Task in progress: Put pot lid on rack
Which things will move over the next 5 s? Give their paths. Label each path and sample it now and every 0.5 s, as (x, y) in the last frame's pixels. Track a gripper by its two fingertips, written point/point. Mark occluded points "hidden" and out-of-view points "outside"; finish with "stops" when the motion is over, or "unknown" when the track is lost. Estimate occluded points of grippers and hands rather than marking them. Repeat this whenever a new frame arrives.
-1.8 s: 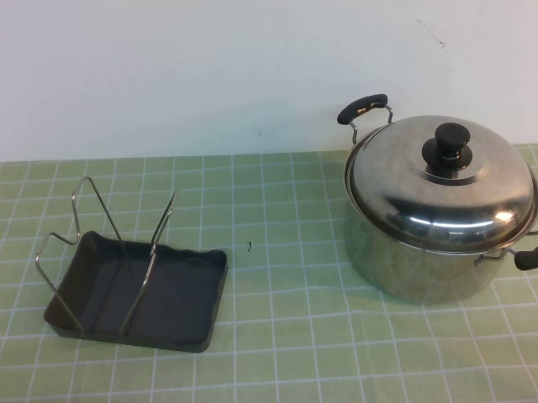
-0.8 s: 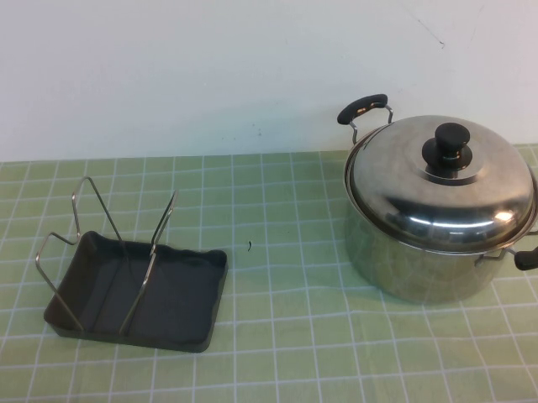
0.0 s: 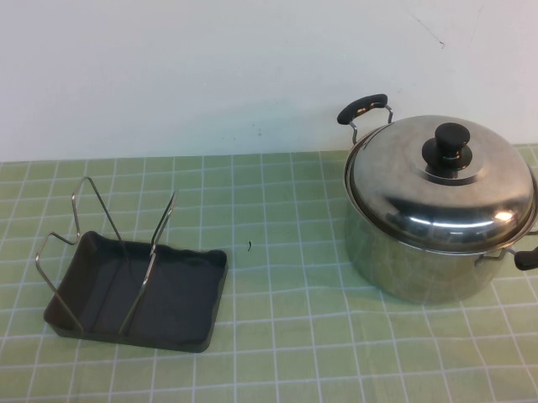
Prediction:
steel pot lid with black knob: (443, 180) (443, 180) (443, 180) (443, 180) (443, 180) (443, 180) (442, 181) (457, 106) (394, 114) (281, 179) (178, 234)
right gripper: outside outside outside outside (504, 57)/(488, 151) (414, 123)/(425, 174) (414, 144)/(419, 189) (457, 48)/(449, 85) (406, 35)/(386, 71) (292, 76)/(263, 117) (194, 122)/(161, 167)

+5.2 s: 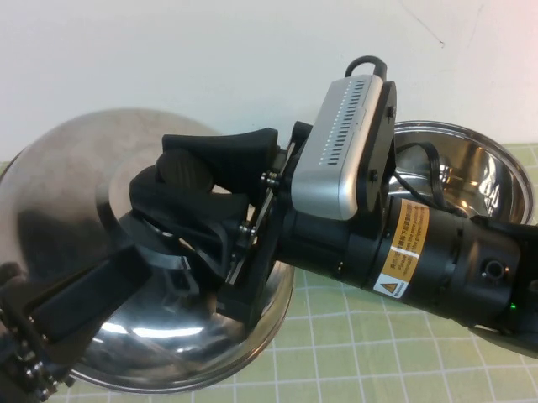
steel pot lid with black knob: (143, 250) (111, 252) (91, 119) (116, 123) (106, 178) (114, 202) (114, 216) (111, 227) (109, 236) stops
left gripper: (145, 262)/(97, 256) (145, 254)/(113, 248) (109, 122)/(84, 113) (166, 160)/(139, 147) (164, 204)/(141, 191) (174, 221)/(148, 208) (173, 224)/(140, 213) (168, 224)/(128, 214) (165, 223)/(118, 215) outside outside
right gripper: (165, 144)/(133, 190) (167, 128)/(116, 201) (296, 5)/(235, 89) outside outside outside outside outside outside outside outside

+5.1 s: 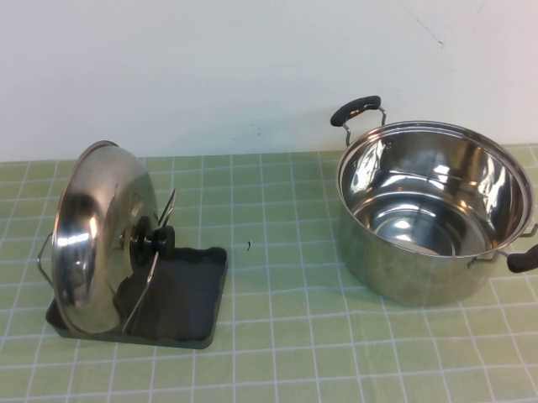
left gripper: outside (116, 361)/(103, 343) (115, 393)/(103, 377) outside outside outside outside outside outside outside outside

